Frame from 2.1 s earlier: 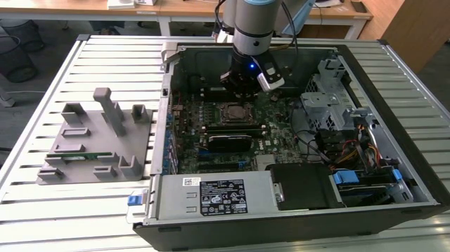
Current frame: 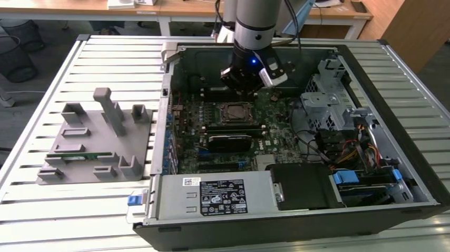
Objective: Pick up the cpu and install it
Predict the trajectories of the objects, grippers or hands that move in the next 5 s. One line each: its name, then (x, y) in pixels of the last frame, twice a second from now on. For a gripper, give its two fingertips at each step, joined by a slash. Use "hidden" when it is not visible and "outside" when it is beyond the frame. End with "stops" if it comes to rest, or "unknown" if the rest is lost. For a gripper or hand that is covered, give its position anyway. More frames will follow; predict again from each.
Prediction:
gripper: (242, 102)/(242, 102) (242, 104)/(242, 104) (243, 106)/(243, 106) (243, 107)/(243, 107) (243, 106)/(243, 106) (244, 109)/(244, 109) (244, 111)/(244, 111) (244, 112)/(244, 112) (244, 114)/(243, 114) (244, 117)/(244, 117) (244, 118)/(244, 118)

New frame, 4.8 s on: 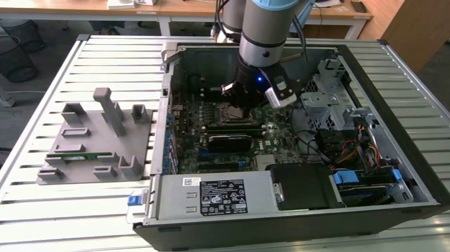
gripper: (244, 118)/(244, 118) (242, 119)/(242, 119) (237, 119)/(237, 119) (235, 119)/(235, 119) (235, 120)/(235, 120) (233, 121)/(233, 121) (230, 121)/(230, 121) (230, 123)/(229, 123) stops

